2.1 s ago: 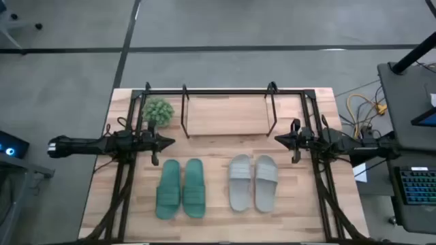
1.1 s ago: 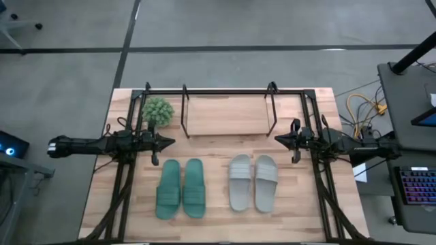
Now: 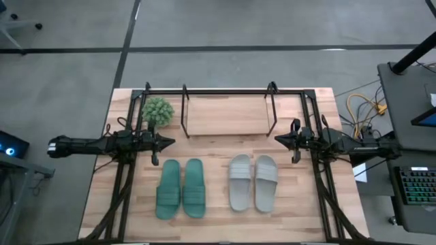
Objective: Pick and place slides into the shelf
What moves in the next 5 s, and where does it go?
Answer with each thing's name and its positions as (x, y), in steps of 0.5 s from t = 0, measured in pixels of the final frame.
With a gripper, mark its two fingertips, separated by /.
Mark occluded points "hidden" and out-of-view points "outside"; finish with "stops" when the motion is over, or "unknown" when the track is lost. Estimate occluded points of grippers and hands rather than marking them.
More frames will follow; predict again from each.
robot's left gripper: (175, 142)/(175, 142) (175, 142)/(175, 142) (175, 137)/(175, 137) (150, 116)/(150, 116) (162, 107)/(162, 107) (177, 111)/(177, 111) (175, 110)/(175, 110) (177, 109)/(177, 109) (182, 107)/(182, 107) stops
robot's right gripper: (274, 138)/(274, 138) (274, 138)/(274, 138) (279, 131)/(279, 131) (294, 119)/(294, 119) (287, 110)/(287, 110) (273, 110)/(273, 110) (267, 133)/(266, 124) (275, 158)/(273, 151) (280, 180)/(278, 171) (273, 182)/(274, 172) (267, 186)/(268, 176)

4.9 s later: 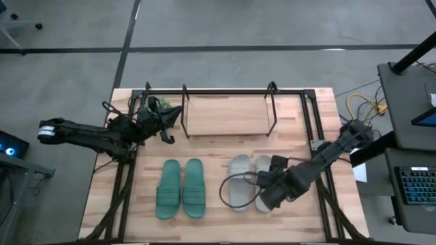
gray slide sandal: (266, 183) (266, 183) (266, 183) (266, 183) (266, 183) (266, 182) (264, 182) (258, 172) (251, 157) (247, 140) (245, 125)
robot's right gripper: (267, 186)/(268, 176) (263, 182)/(264, 173) (264, 180)/(266, 171) (266, 178)/(268, 169) (267, 174)/(269, 167) (268, 171)/(268, 170) (267, 170)/(267, 169) (262, 162)/(262, 162) (254, 144)/(254, 144) (251, 124)/(251, 124) (248, 108)/(248, 108)

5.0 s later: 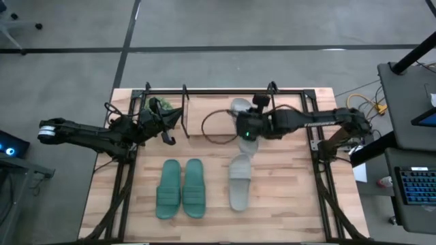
gray slide sandal: (245, 127) (249, 110) (252, 109) (253, 110) (254, 110) (257, 112) stops
robot's right gripper: (247, 110)/(247, 110) (250, 97)/(250, 97) (253, 96)/(253, 96) (254, 99)/(254, 99) (254, 98)/(254, 98) (257, 100)/(257, 100) (256, 101)/(256, 100) (257, 103)/(257, 99) (257, 104)/(258, 98) (258, 107)/(260, 101) (257, 112)/(258, 105)

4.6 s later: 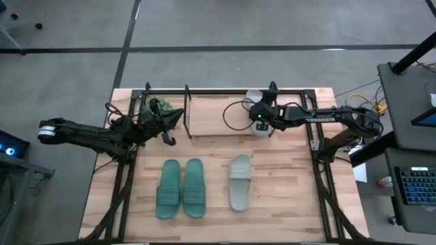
robot's right gripper: (258, 108)/(259, 102) (257, 113)/(258, 107) (257, 118)/(260, 111) (250, 136)/(253, 130) (250, 158)/(250, 153) (255, 179)/(253, 174) (249, 184)/(249, 178) (237, 183)/(238, 176) (234, 185)/(234, 173) (239, 186)/(238, 174) (239, 181)/(238, 171)

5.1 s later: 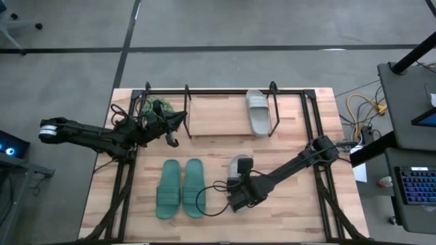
gray slide sandal: (240, 182) (240, 180) (240, 177) (240, 175) (240, 151) (239, 127) (240, 110) (240, 108) (239, 109) stops
robot's right gripper: (238, 179)/(239, 170) (241, 174)/(242, 166) (242, 170)/(242, 169) (241, 161)/(241, 161) (244, 137)/(244, 137) (243, 110)/(243, 110) (244, 96)/(244, 96) (242, 95)/(242, 95) (241, 98)/(241, 98) (238, 99)/(238, 99) (240, 102)/(240, 102)

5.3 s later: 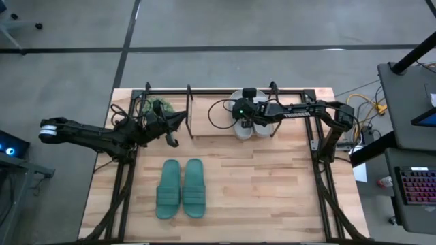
robot's left gripper: (186, 112)/(186, 112) (186, 112)/(186, 112) (186, 112)/(186, 112) (186, 112)/(186, 112) (186, 112)/(186, 112) (186, 112)/(186, 112) (187, 113)/(187, 113) (190, 133)/(190, 133) (190, 138)/(190, 138) (190, 138)/(190, 138) (195, 131)/(195, 131)
robot's right gripper: (242, 103)/(242, 103) (241, 104)/(241, 102) (241, 106)/(242, 99) (243, 108)/(245, 98) (243, 112)/(244, 101) (236, 118)/(239, 108) (243, 123)/(241, 113) (244, 137)/(240, 128) (243, 144)/(239, 135) (248, 140)/(248, 140) (273, 133)/(273, 133)

